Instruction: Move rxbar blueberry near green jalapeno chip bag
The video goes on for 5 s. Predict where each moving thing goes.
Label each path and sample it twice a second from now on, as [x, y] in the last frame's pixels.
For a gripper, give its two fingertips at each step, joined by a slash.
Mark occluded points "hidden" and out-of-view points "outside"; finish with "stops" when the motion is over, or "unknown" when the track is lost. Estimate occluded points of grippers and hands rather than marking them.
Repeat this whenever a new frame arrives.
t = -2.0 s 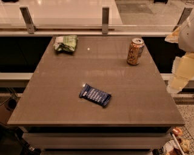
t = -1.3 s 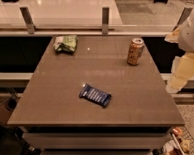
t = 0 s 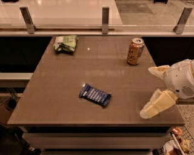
robot gripper with yellow fingers: [142, 115]/[149, 69] [127, 118]/[138, 75] [116, 118]/[131, 77] [109, 117]/[127, 78] [102, 118]/[122, 78] [95, 117]/[118, 78] [90, 115]/[114, 77] [89, 113]/[110, 79] [87, 111]/[107, 80] [88, 106]/[102, 83] [88, 102]/[98, 86]

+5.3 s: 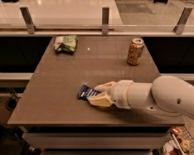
blue rxbar blueberry bar: [94, 95] [96, 92] [97, 80] [97, 63] [97, 45] [97, 30] [96, 24] [94, 22] [91, 24] [88, 28] [85, 35]
robot gripper with yellow fingers: [89, 99]/[95, 88] [90, 96]/[97, 85] [91, 84]/[98, 74] [92, 66]/[98, 57] [92, 47]/[98, 40] [92, 31]/[98, 25] [91, 26]/[97, 20] [89, 23]/[96, 18] [86, 25]/[92, 20] [83, 30]/[89, 25] [80, 36]/[86, 31]

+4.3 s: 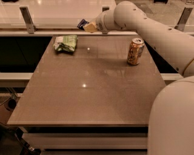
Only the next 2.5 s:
blue rxbar blueberry bar: [89, 26] [86, 33] [85, 35] [85, 35] [87, 41] [89, 48]
robot gripper with yellow fingers: [84, 28]/[90, 22] [81, 34]/[87, 29] [80, 36]/[86, 31] [81, 35]/[87, 30] [78, 38]/[89, 29] [75, 41]/[92, 28]

